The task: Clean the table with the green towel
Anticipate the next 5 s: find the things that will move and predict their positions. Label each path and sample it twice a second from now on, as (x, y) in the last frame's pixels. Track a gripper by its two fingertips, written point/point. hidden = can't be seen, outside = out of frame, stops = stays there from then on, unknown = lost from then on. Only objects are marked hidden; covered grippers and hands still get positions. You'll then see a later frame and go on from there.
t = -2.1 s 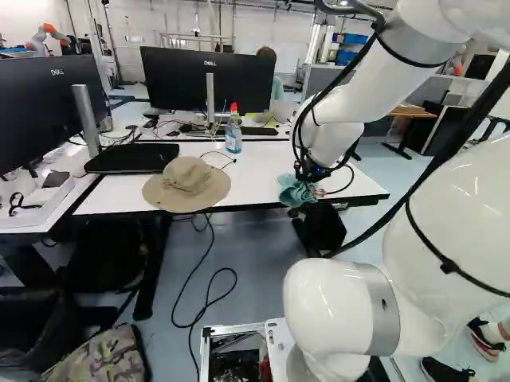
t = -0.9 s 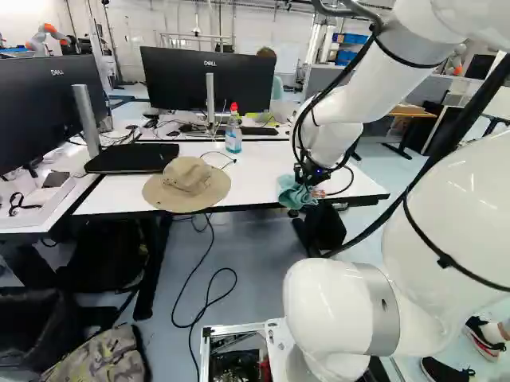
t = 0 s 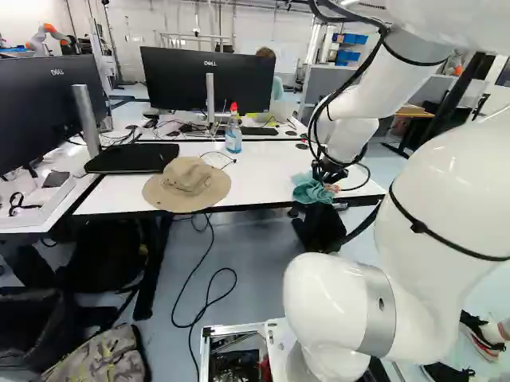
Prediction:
green towel: (312, 189) (309, 183) (303, 182) (296, 184) (303, 185) (313, 186) (309, 181) (303, 177) (298, 178) (303, 182) (313, 185)
robot's right gripper: (318, 184)/(320, 185) (314, 178)/(316, 178) (303, 173)/(305, 174) (298, 177)/(300, 178) (309, 183)/(311, 183) (319, 182)/(321, 182) (314, 175)/(316, 176) (306, 170)/(307, 170) (300, 172)/(302, 173) (307, 179)/(309, 179) (320, 183)/(322, 183)

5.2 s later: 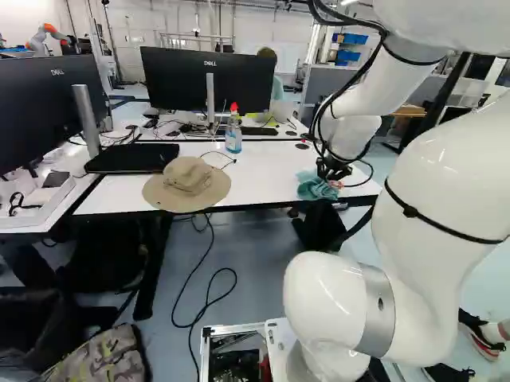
green towel: (316, 186) (312, 181) (303, 177) (294, 174) (288, 175) (285, 177) (284, 178) (282, 178) (282, 178) (282, 174) (279, 166)
robot's right gripper: (323, 182)/(325, 183) (316, 176)/(318, 176) (305, 171)/(307, 171) (296, 166)/(298, 167) (290, 165)/(292, 165) (289, 168)/(290, 168) (288, 169)/(290, 169) (286, 170)/(288, 170) (285, 170)/(287, 171) (286, 168)/(288, 169) (284, 155)/(286, 156)

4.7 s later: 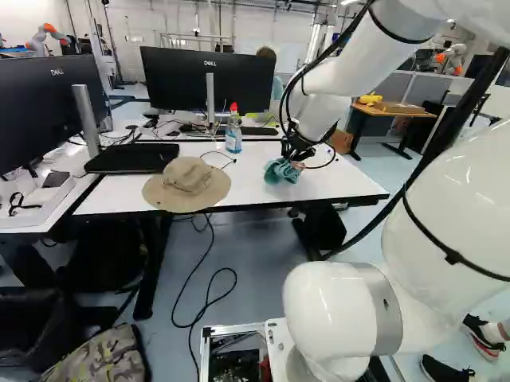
green towel: (281, 171) (278, 163) (275, 155) (270, 149) (265, 144) (261, 148) (257, 154) stops
robot's right gripper: (285, 163)/(287, 164) (282, 152)/(284, 152) (278, 146)/(280, 147) (272, 142)/(274, 143) (266, 138)/(268, 138) (261, 134)/(263, 135) (253, 130)/(272, 137) (251, 130)/(277, 140) (256, 134)/(283, 144) (263, 138)/(291, 149) (270, 143)/(300, 154)

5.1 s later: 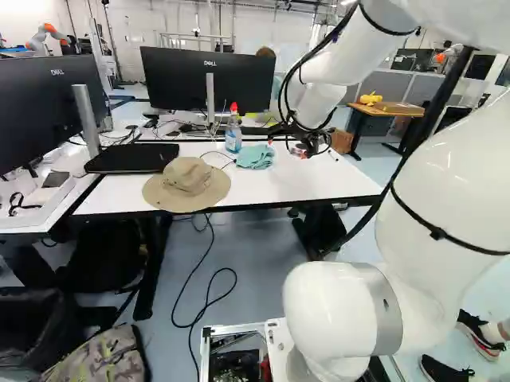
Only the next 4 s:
robot's right gripper: (271, 144)/(302, 156) (272, 144)/(303, 157) (273, 147)/(304, 158) (274, 151)/(305, 160) (273, 157)/(305, 164) (271, 164)/(304, 167) (267, 169)/(301, 170) (264, 172)/(298, 172) (263, 174)/(297, 172)

